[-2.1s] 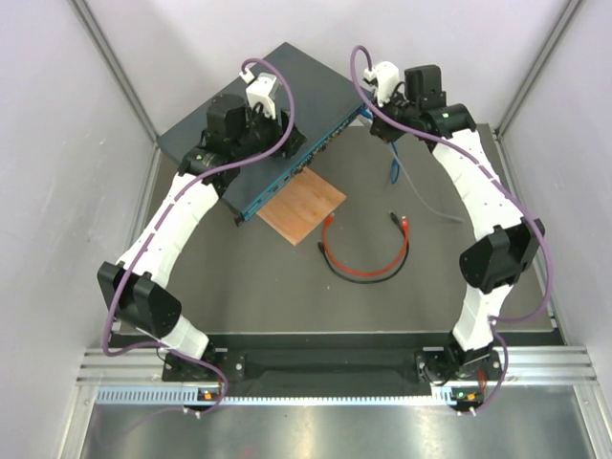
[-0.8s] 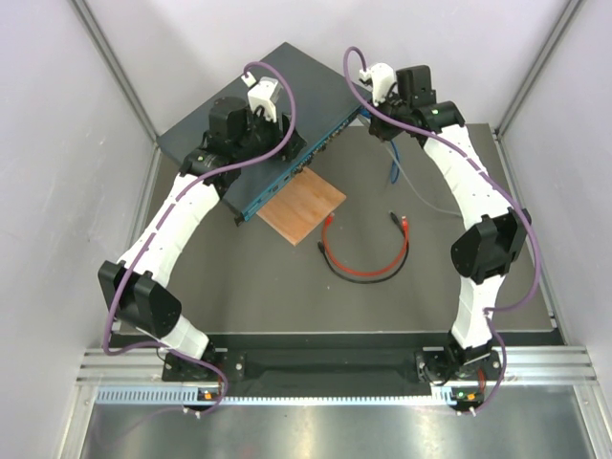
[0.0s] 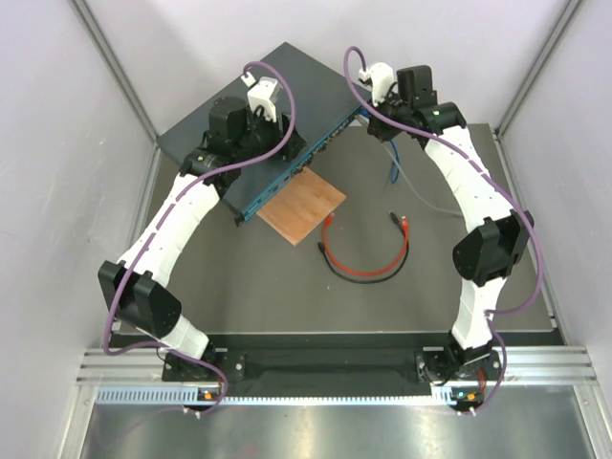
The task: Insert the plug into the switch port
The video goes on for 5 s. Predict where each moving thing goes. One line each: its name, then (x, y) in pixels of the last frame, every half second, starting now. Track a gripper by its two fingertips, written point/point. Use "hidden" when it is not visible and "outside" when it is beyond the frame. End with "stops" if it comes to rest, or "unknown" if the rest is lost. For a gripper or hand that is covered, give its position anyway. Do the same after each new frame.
grey network cable: (405, 174) (405, 173) (404, 167) stops
robot's right gripper: (369, 131)/(370, 131) (369, 129)/(369, 128) (369, 126)/(369, 125) (367, 124)/(367, 123) (366, 122)/(366, 122) (365, 120)/(365, 120) (364, 120)/(364, 119) (361, 123)/(366, 119) (363, 128)/(367, 123) (374, 127)/(377, 124) (373, 129)/(375, 127)

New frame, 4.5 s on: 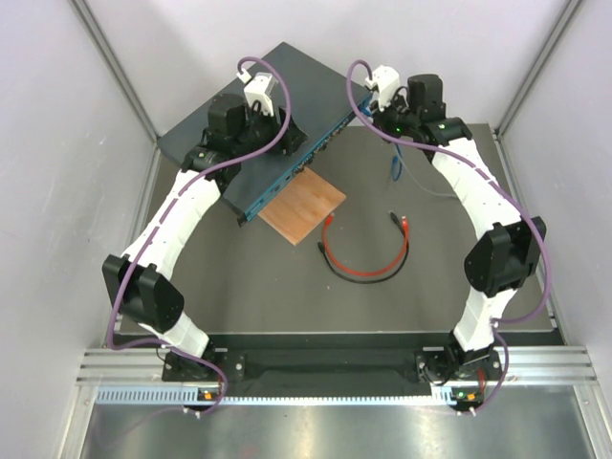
red network cable: (364, 252) (364, 252) (364, 252) (364, 252) (364, 252) (364, 252) (364, 252) (364, 252) (364, 252) (365, 252) (380, 247)
robot's left gripper: (288, 133)/(305, 137) (288, 133)/(305, 137) (289, 132)/(306, 136) (289, 132)/(306, 135) (290, 131)/(307, 134) (289, 130)/(307, 134) (302, 146)/(320, 161) (338, 178)/(350, 201) (333, 183)/(346, 204) (331, 178)/(345, 200) (327, 171)/(344, 190)
robot's right gripper: (374, 127)/(376, 125) (374, 129)/(375, 127) (373, 126)/(373, 126) (369, 128)/(370, 128) (369, 126)/(370, 125) (359, 128)/(369, 120) (397, 160)/(420, 141) (425, 226)/(439, 226) (400, 224)/(412, 224) (403, 223)/(410, 223) (408, 221)/(409, 221)

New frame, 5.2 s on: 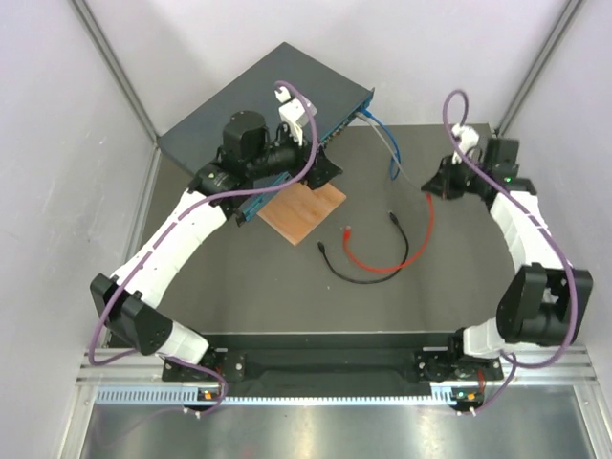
red network cable: (392, 244) (373, 239) (354, 234) (350, 230) (356, 227) (373, 241) (381, 280) (380, 293) (379, 291) (394, 290) (403, 288)
robot's left gripper: (325, 155)/(343, 170) (358, 172)/(374, 188) (384, 187)/(394, 195) (393, 195)/(393, 195) (394, 198)/(394, 198) (370, 194)/(374, 211) (344, 192)/(343, 215) (352, 216)/(346, 238) (353, 233)/(353, 235) (354, 228)/(353, 231) (359, 222)/(359, 225)
robot's right gripper: (423, 188)/(424, 188) (403, 151)/(403, 151) (383, 145)/(383, 144) (378, 165)/(387, 150) (379, 174)/(383, 167) (382, 187)/(383, 187) (376, 234)/(376, 233) (368, 241)/(368, 241) (365, 244)/(365, 244) (368, 234)/(371, 215) (366, 219)/(369, 200)

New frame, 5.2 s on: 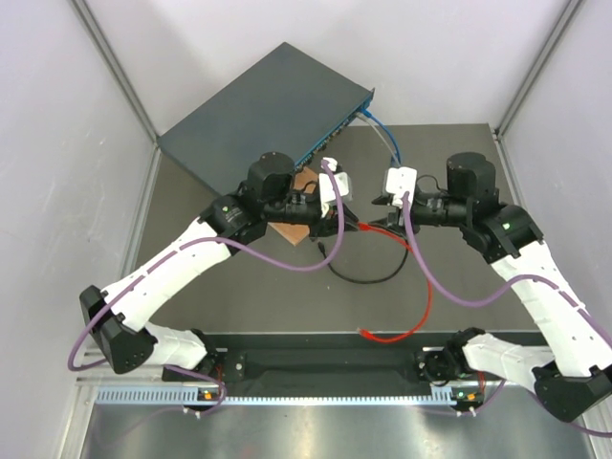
red network cable: (403, 286) (403, 279) (405, 280) (405, 279) (403, 277) (393, 248) (386, 206) (378, 190) (374, 187) (373, 185) (370, 182)
robot's left gripper: (358, 223)/(358, 226) (357, 220)/(357, 223) (359, 218)/(359, 221) (358, 217)/(359, 219) (356, 216)/(357, 219) (337, 168)/(352, 190) (298, 140)/(325, 153) (273, 142)/(300, 146) stops
robot's right gripper: (369, 221)/(372, 204) (369, 232)/(370, 216) (367, 226)/(368, 219) (368, 227)/(369, 222) (368, 225)/(368, 223) (372, 187)/(373, 186) (383, 153)/(384, 152) (374, 140)/(375, 139) (372, 141)/(373, 140) (371, 139)/(372, 138) (369, 135)/(370, 134)

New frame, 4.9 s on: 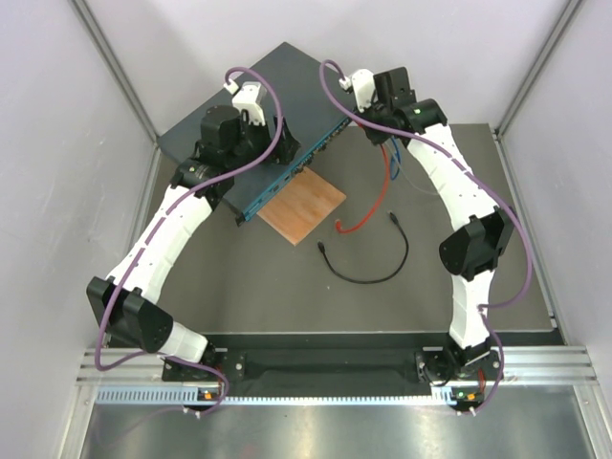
red network cable: (370, 182) (369, 181) (366, 182) (368, 181) (369, 180) (369, 177) (369, 176) (368, 174) (368, 173) (362, 175) (356, 173)
robot's right gripper: (369, 135)/(370, 134) (367, 135)/(368, 134) (365, 137)/(366, 136) (364, 135)/(366, 134) (364, 130)/(365, 130) (362, 128)/(363, 128) (356, 130)/(363, 124) (375, 157)/(395, 139) (414, 226)/(425, 219) (403, 234)/(414, 228) (397, 229)/(400, 227)

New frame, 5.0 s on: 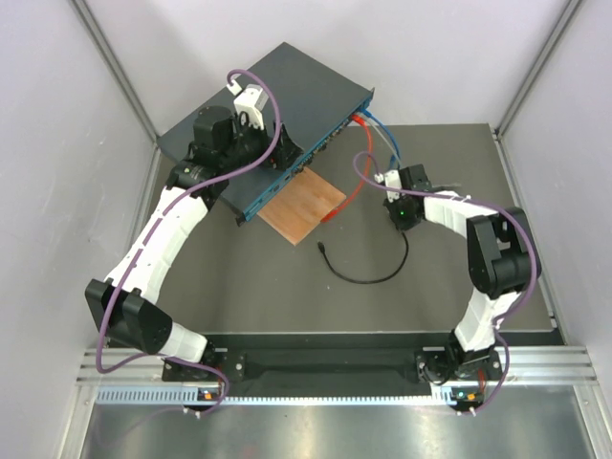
red network cable: (356, 173) (368, 174) stops
black network cable: (372, 258) (399, 260) (412, 250) (388, 236) (370, 259) (357, 243) (358, 241) (356, 239) (357, 236) (363, 234) (368, 232)
robot's left gripper: (278, 144)/(301, 151) (278, 141)/(302, 148) (286, 137)/(307, 145) (323, 152)/(337, 163) (346, 156)/(355, 166) (337, 166)/(349, 172) (337, 173)/(348, 176) (342, 175)/(348, 176) (346, 178)/(346, 178) (344, 171)/(344, 171) (346, 171)/(346, 171)
robot's right gripper: (398, 228)/(400, 227) (424, 221)/(425, 221) (433, 205)/(433, 205) (400, 176)/(400, 175) (367, 197)/(368, 196) (359, 186)/(360, 186) (357, 188)/(357, 187) (353, 190)/(353, 189) (350, 190)/(354, 184) (361, 195)/(365, 186) (359, 188)/(363, 179)

